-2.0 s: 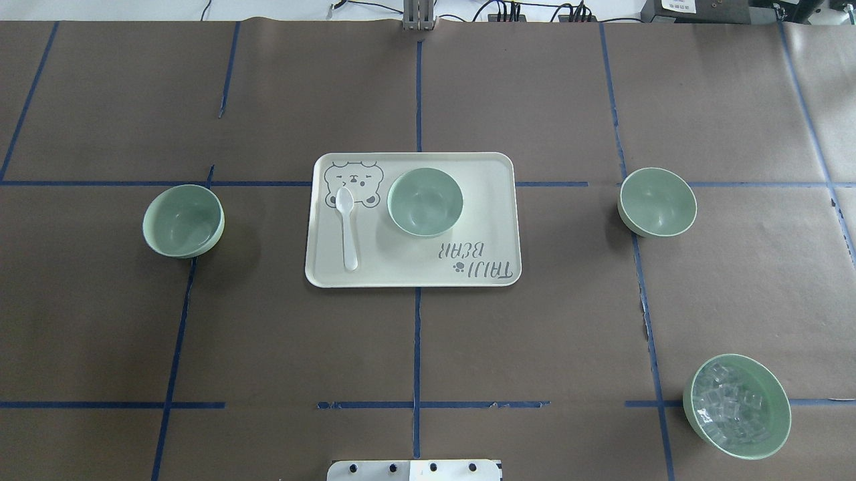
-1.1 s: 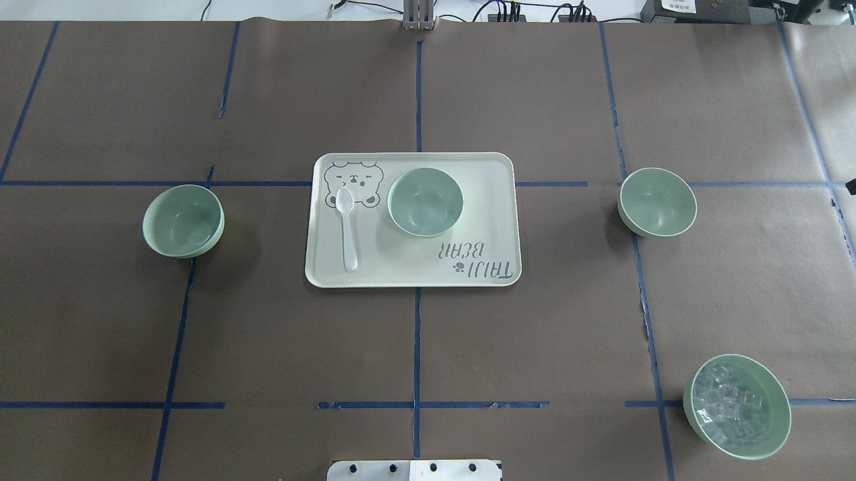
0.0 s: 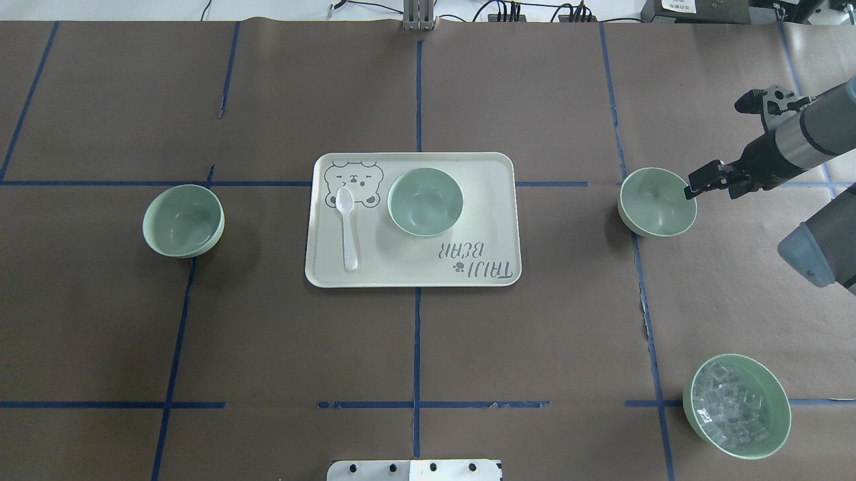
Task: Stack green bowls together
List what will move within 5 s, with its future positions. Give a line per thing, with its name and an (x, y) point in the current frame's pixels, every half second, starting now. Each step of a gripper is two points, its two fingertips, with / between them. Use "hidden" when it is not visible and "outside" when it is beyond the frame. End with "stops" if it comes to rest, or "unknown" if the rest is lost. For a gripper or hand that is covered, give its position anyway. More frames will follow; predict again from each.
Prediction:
empty green bowl: (657, 202) (657, 202) (656, 202) (653, 202) (571, 174) (476, 187) (437, 189) (426, 185) (423, 190) (425, 198) (425, 198)
robot's left gripper: outside outside outside outside outside outside outside outside outside outside (15, 180)/(62, 185)
robot's right gripper: (687, 195)/(727, 195) (667, 207)/(706, 204) (669, 210)/(688, 209) (675, 203)/(677, 203) (593, 185)/(596, 186) (497, 207)/(500, 208) (468, 206)/(471, 207) (457, 203)/(460, 204) (453, 208)/(456, 209) (441, 197)/(468, 211) (495, 154)/(538, 179)

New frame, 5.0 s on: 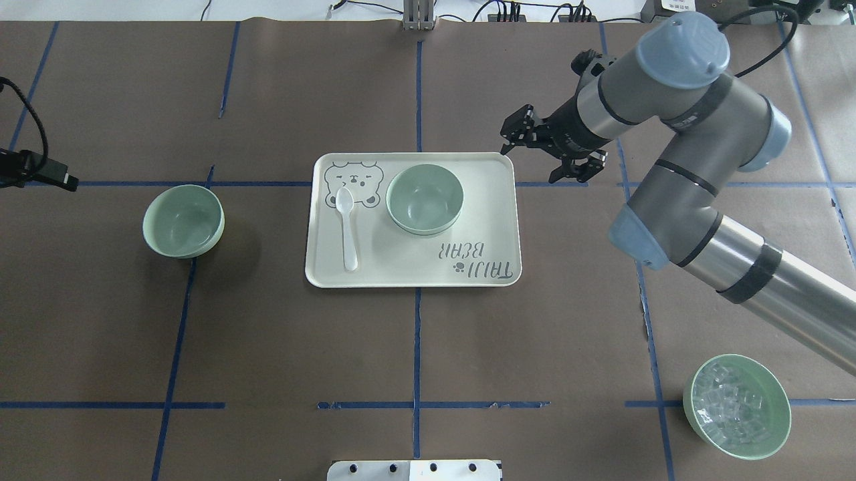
empty green bowl: (183, 220) (183, 220) (183, 220) (183, 220) (213, 205) (322, 164) (379, 166) (422, 177) (431, 180) (424, 183) (423, 191)
robot's left gripper: (24, 182)/(72, 186) (96, 198)/(143, 199) (133, 210)/(177, 211) (149, 222)/(168, 222) (176, 212)/(179, 212) (287, 176)/(290, 175) (379, 179)/(382, 178) (401, 196)/(403, 195) (393, 193)/(395, 193) (386, 194)/(394, 192) (343, 193)/(391, 182)
robot's right gripper: (504, 153)/(547, 178) (559, 158)/(603, 179) (564, 161)/(608, 180) (564, 161)/(608, 180) (563, 158)/(607, 178) (598, 152)/(642, 170) (634, 163)/(678, 177) stops

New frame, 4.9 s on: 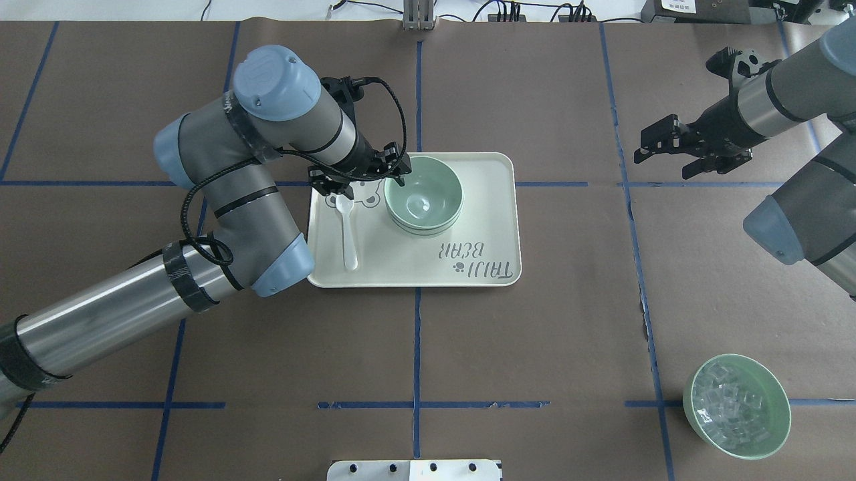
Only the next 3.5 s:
robot's left gripper: (357, 195)/(397, 185) (255, 174)/(304, 172) (94, 133)/(140, 148) outside outside outside outside outside
robot's right gripper: (636, 159)/(680, 173) (669, 153)/(714, 166) (751, 151)/(800, 149) (829, 151)/outside outside stops

